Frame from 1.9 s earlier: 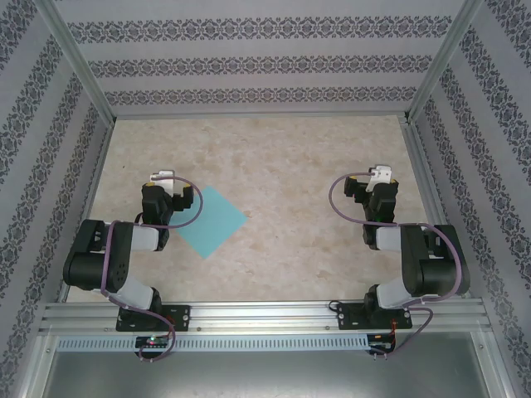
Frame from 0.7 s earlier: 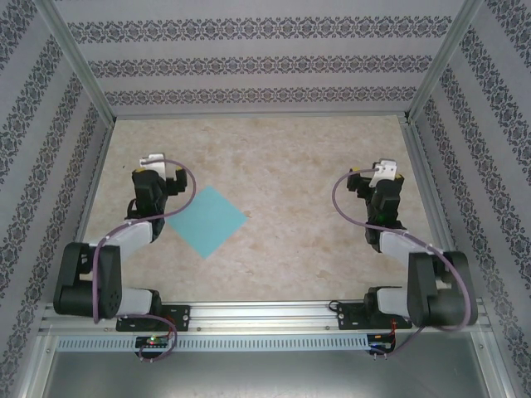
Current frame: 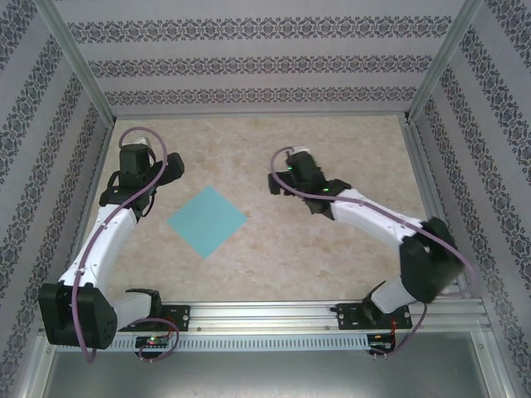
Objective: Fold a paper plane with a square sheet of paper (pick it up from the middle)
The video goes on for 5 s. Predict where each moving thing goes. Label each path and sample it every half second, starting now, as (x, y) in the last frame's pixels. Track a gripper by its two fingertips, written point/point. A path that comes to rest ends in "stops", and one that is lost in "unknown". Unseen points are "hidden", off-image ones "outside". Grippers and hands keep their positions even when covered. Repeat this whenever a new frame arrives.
light blue paper sheet: (207, 221) (207, 221) (207, 221) (248, 231) (259, 233) (265, 233) (272, 233) (283, 235) stops
robot's left gripper: (147, 173)/(175, 161) (139, 180)/(168, 168) (134, 181)/(163, 167) (134, 181)/(164, 168) (136, 183)/(166, 169) (140, 184)/(169, 171) (140, 184)/(169, 171) (147, 185)/(175, 173) stops
robot's right gripper: (275, 178)/(304, 175) (216, 212)/(241, 198) (222, 221)/(245, 205) (265, 228)/(290, 217) (264, 224)/(290, 214) (243, 223)/(266, 217) (268, 218)/(292, 221) (270, 229)/(298, 223) (268, 238)/(295, 230) (269, 238)/(292, 231) (272, 235)/(291, 230)

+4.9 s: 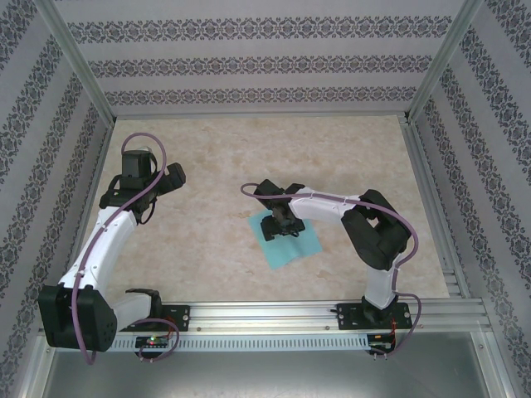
light blue paper sheet: (285, 235) (271, 232) (271, 229) (271, 225) stops
robot's left gripper: (149, 185)/(177, 173) (160, 191)/(186, 180) (191, 205)/(213, 198) (206, 210)/(228, 204) (210, 212)/(232, 206) (225, 213)/(241, 209) (240, 213)/(250, 211) (244, 213)/(252, 211) (243, 213)/(249, 211) (250, 214)/(252, 213) (253, 215)/(254, 215)
robot's right gripper: (271, 236)/(291, 230) (262, 231)/(272, 230) (248, 213)/(255, 215) (265, 219)/(280, 220) (270, 220)/(286, 220) stops

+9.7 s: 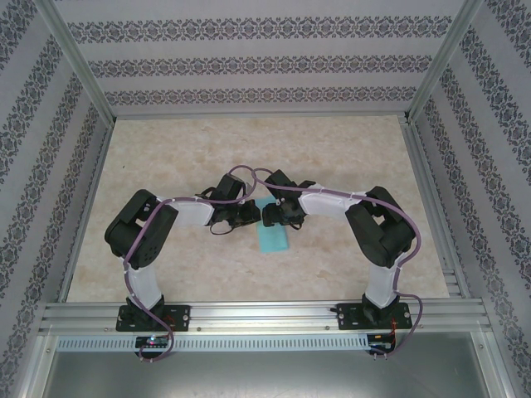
robot's right gripper: (270, 223)/(288, 222) (277, 214)/(297, 215) (268, 213)/(270, 213) (268, 217)/(270, 217) (275, 219)/(277, 219) (274, 206)/(276, 207) (275, 208)/(277, 208) (277, 197)/(278, 198) (273, 199)/(275, 200) (285, 191)/(286, 191) (279, 202)/(281, 202)

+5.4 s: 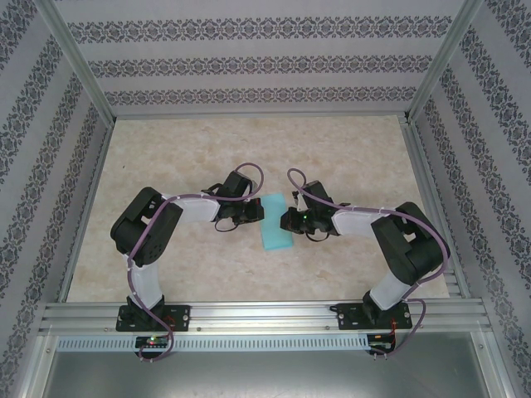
light blue paper sheet: (275, 221) (275, 221) (275, 221) (275, 221) (276, 222) (273, 222) (267, 221) (266, 222) (264, 222) (260, 222) (258, 222)
robot's left gripper: (261, 218)/(261, 218) (261, 218)/(261, 218) (261, 218)/(262, 218) (261, 218)/(262, 218) (262, 218)/(263, 218) (261, 217)/(262, 217) (235, 206)/(240, 205) (232, 215)/(236, 214) (256, 230)/(257, 230) (258, 240)/(258, 240) (257, 239)/(257, 239)
robot's right gripper: (280, 226)/(281, 226) (283, 233)/(284, 233) (279, 227)/(281, 228) (274, 237)/(276, 237) (282, 246)/(284, 246) (280, 229)/(282, 229) (262, 239)/(264, 239) (265, 216)/(267, 217) (269, 224)/(271, 225) (259, 225)/(260, 226) (264, 219)/(264, 219)

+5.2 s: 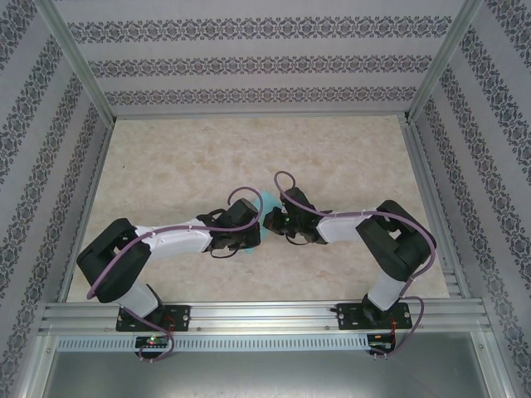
robot's left gripper: (256, 239)/(256, 239) (257, 241)/(257, 241) (257, 240)/(257, 240) (256, 241)/(256, 241) (257, 241)/(257, 241) (257, 241)/(257, 241) (257, 241)/(258, 241) (258, 241)/(258, 241) (259, 241)/(260, 241) (268, 227)/(269, 227) (270, 229)/(270, 229)
robot's right gripper: (264, 223)/(264, 224) (265, 227)/(265, 227) (264, 227)/(264, 227) (271, 221)/(271, 221) (284, 208)/(284, 208) (268, 221)/(269, 221) (288, 205)/(288, 205) (272, 209)/(272, 209) (271, 216)/(271, 216) stops

